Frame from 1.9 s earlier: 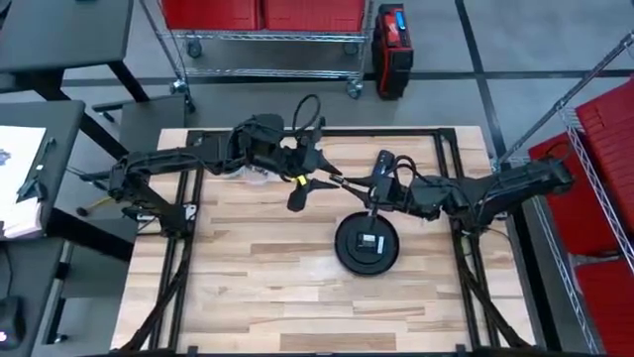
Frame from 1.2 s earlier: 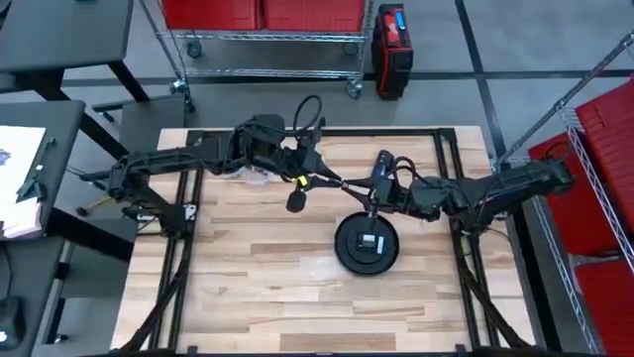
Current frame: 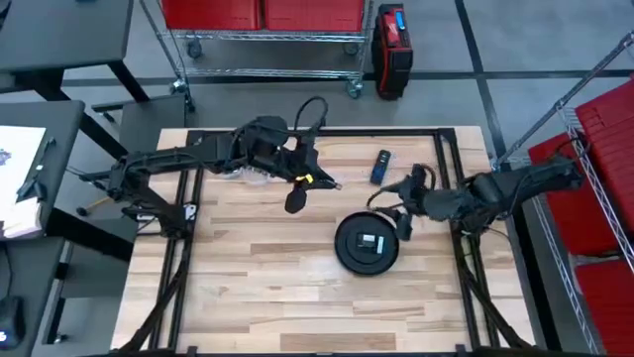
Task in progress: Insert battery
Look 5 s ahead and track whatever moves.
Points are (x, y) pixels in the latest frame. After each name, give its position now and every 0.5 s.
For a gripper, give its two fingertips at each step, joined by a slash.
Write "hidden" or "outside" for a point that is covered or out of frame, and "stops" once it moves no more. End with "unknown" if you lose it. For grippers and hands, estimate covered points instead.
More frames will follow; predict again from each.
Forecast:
AA battery: (334, 184) (331, 207) (357, 236) (368, 248) stops
left gripper: (336, 187)/(337, 183) (333, 209)/(334, 206) (357, 238)/(358, 234) (369, 250)/(369, 246) (368, 250)/(368, 246) (369, 251)/(369, 247) (370, 251)/(370, 247) (371, 251)/(371, 247) (367, 251)/(367, 248) stops
right gripper: (371, 209)/(380, 188) (393, 241)/(397, 224) (397, 254)/(404, 237) (397, 254)/(404, 238) (396, 254)/(403, 238) (396, 255)/(402, 239) (395, 257)/(400, 241) (394, 260)/(398, 243) (392, 260)/(397, 243) (390, 258)/(392, 238) (388, 258)/(389, 237)

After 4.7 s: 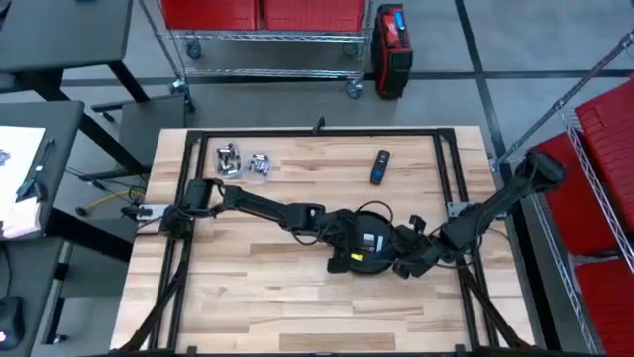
round black wall clock: (366, 243) (365, 243) (364, 244) (363, 245) (363, 244) (364, 244) (373, 239) (377, 234) (366, 227) (352, 207) (341, 224)
AA battery: (367, 248) (366, 248) (365, 249) (364, 250) (364, 249) (365, 249) (373, 243) (376, 237) (366, 227) (353, 206) hidden
left gripper: (366, 253)/(366, 250) (366, 252)/(366, 249) (366, 251)/(366, 248) (369, 244)/(369, 241) (336, 213)/(336, 211) (316, 202)/(316, 199) (310, 203)/(311, 200) (309, 202)/(310, 199) (299, 195)/(300, 192) (293, 194)/(295, 191) (292, 193)/(310, 185)
right gripper: (389, 258)/(390, 236) (386, 257)/(388, 237) (384, 257)/(386, 238) (387, 255)/(389, 238) (387, 257)/(390, 242) (386, 258)/(390, 246) (384, 254)/(389, 247) (383, 250)/(387, 244) (377, 239)/(380, 232) (360, 223)/(363, 217) (354, 225)/(357, 220)

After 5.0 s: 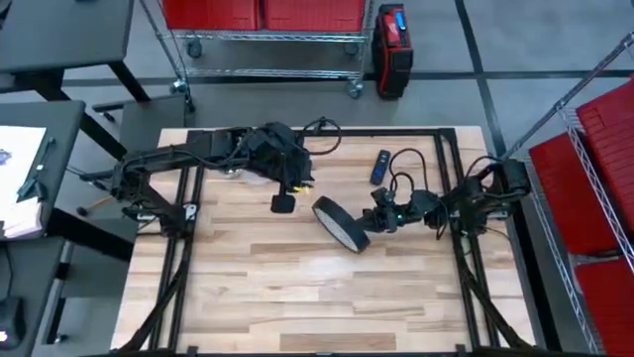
round black wall clock: (341, 224) (341, 225) (342, 226) (342, 225) (346, 225) (352, 216) (356, 208) (351, 203) (348, 204) (346, 211) (346, 215)
left gripper: (292, 193)/(310, 185) (314, 209)/(329, 201) (325, 219)/(338, 210) (327, 218)/(334, 211) (328, 218)/(332, 210) (333, 210)/(335, 201) (336, 205)/(336, 196) (335, 210)/(331, 204) (334, 211)/(329, 207) (333, 214)/(328, 211) (333, 216)/(327, 213)
right gripper: (354, 225)/(357, 220) (354, 225)/(357, 220) (354, 226)/(357, 221) (354, 222)/(357, 217) (360, 208)/(363, 203) (371, 190)/(372, 186) (379, 177)/(380, 173) (378, 179)/(379, 176) stops

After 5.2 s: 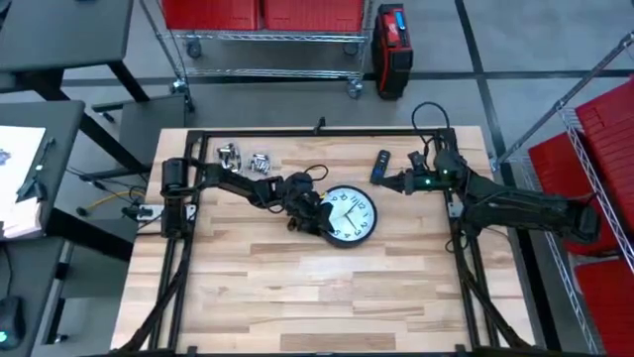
left gripper: (333, 217)/(327, 213) (331, 224)/(323, 200) (330, 223)/(320, 190) (310, 209)/(307, 192) (301, 188)/(299, 178) (299, 193)/(298, 182) (293, 203)/(293, 192) (286, 209)/(286, 198) (272, 219)/(273, 207) (256, 219)/(257, 208) (252, 226)/(253, 214)
right gripper: (376, 182)/(377, 179) (376, 182)/(377, 179) (376, 181)/(377, 178) (379, 191)/(379, 188) (400, 188)/(400, 185) (395, 198)/(395, 196) (392, 209)/(392, 207) (394, 212)/(394, 209) stops

